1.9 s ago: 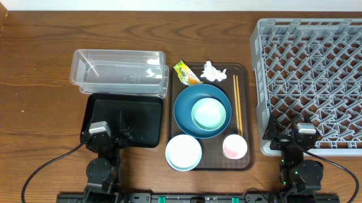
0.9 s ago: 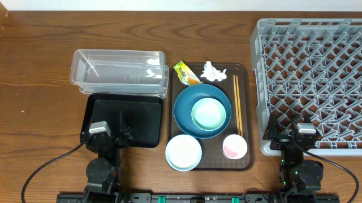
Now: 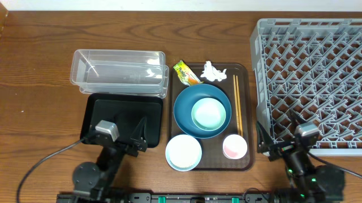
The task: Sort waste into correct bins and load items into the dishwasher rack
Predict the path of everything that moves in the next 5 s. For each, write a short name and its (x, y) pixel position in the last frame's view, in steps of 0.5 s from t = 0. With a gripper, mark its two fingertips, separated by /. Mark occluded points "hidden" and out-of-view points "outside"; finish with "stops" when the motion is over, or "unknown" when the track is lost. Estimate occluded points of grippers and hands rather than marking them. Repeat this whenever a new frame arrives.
pink cup: (235, 147) (235, 147) (235, 147) (235, 147) (229, 148) (215, 130) (198, 115) (197, 119) (223, 115) (288, 107) (288, 118)
robot's left gripper: (118, 111)/(145, 117) (134, 110)/(159, 112) (179, 125)/(201, 135) (213, 133)/(231, 143) (223, 142)/(224, 143) (208, 123)/(208, 124) (191, 109)/(191, 110) (194, 116)/(194, 116) (190, 110)/(196, 117) (185, 107)/(196, 113) (157, 120)/(178, 120)
robot's right gripper: (257, 121)/(287, 112) (255, 109)/(284, 106) (251, 101)/(277, 102) (255, 102)/(281, 109) (256, 103)/(282, 111) (255, 104)/(279, 109) (231, 121)/(241, 97) (200, 137)/(201, 110) (214, 126)/(221, 110) (280, 116)/(297, 121) (283, 122)/(298, 129)

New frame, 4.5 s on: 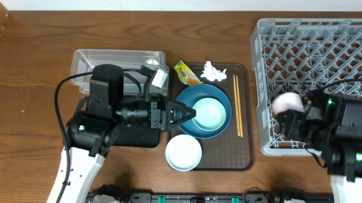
pink cup: (288, 107) (288, 118) (289, 123) (295, 126) (303, 129) (303, 135) (299, 137) stops
robot's left gripper: (185, 107)/(196, 113) (157, 120)/(178, 120) (153, 118)/(175, 119) (153, 119)/(175, 119) (153, 120)/(175, 120) (153, 121)/(175, 121) (153, 121)/(175, 122) (152, 122)/(174, 122) stops
robot's right gripper: (280, 116)/(297, 121) (283, 122)/(298, 129) (278, 127)/(293, 134) (281, 130)/(297, 137) (291, 132)/(308, 141) (292, 137)/(307, 147) (284, 127)/(306, 142) (290, 129)/(291, 129) (284, 145)/(284, 145) (307, 142)/(307, 142) (318, 152)/(318, 152)

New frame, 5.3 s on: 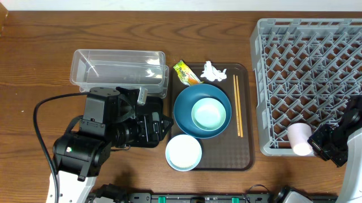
pink cup: (300, 139) (300, 139) (298, 136) (299, 137) (300, 137) (300, 131) (295, 132) hidden (295, 132) stops
mint green bowl: (208, 114) (208, 114) (208, 114) (208, 114) (208, 114) (208, 114) (208, 114) (208, 114) (209, 114) (261, 93) (327, 67)
robot's left gripper: (150, 122)/(172, 122) (150, 122)/(172, 122) (150, 123)/(172, 122) (150, 123)/(172, 122) (150, 123)/(172, 122) (150, 123)/(172, 122) (147, 121)/(170, 120) (138, 116)/(163, 116) stops
robot's right gripper: (316, 153)/(316, 153) (314, 152)/(314, 153) (310, 130)/(310, 130) (306, 141)/(306, 141) (310, 148)/(310, 149) (312, 130)/(312, 130) (273, 108)/(280, 111) (219, 113)/(231, 109) (221, 109)/(225, 109) (239, 100)/(239, 100) (352, 83)/(352, 83)

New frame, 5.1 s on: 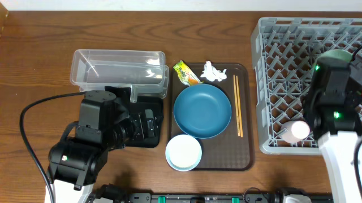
mint green bowl: (336, 64) (334, 70) (330, 74) (325, 79) (323, 80) (321, 80) (321, 80) (321, 80) (321, 80) (321, 80) hidden
blue plate: (203, 111) (203, 111) (203, 111) (203, 111) (203, 111) (203, 111) (206, 104) (252, 74) (354, 43) hidden (355, 82)
robot's right gripper: (356, 84)/(356, 84) (359, 76)/(359, 76) outside (320, 67)/(343, 63) (267, 73)/(293, 65) (221, 102)/(237, 102) (228, 109)/(228, 109) (293, 72)/(293, 72) outside outside (360, 66)/outside

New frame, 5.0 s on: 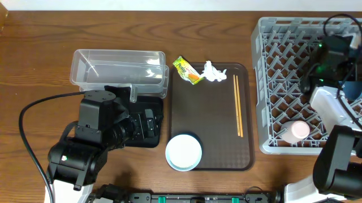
blue plate: (355, 82) (334, 91) (331, 90) (329, 88) stops
wooden chopstick: (236, 105) (236, 105) (235, 105) (234, 105) (239, 97) (256, 81) (271, 80) (269, 87) stops
robot's right gripper: (357, 65)/outside (311, 56)/(340, 51) (234, 97)/(250, 95) (230, 106)/(238, 106) (235, 109)/(235, 109) (258, 83)/(258, 83) (272, 77)/(274, 77) (240, 94)/(250, 92) (236, 101)/(245, 101) (238, 107)/(241, 107) (234, 102)/(243, 102)

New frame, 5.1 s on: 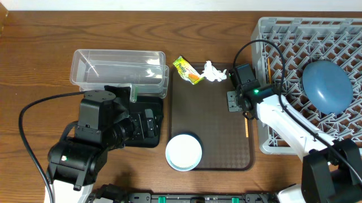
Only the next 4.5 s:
wooden chopstick: (245, 107) (257, 96) (271, 82) (281, 74) (273, 87) (270, 92) stops
robot's right gripper: (235, 100)/(244, 99) (237, 104)/(240, 104) (234, 99)/(234, 99) (283, 72)/(283, 72) (255, 75)/(269, 74) (224, 93)/(237, 88) (223, 109)/(251, 92) (250, 139)/(281, 126) (259, 148)/(290, 142) (249, 131)/(277, 124)

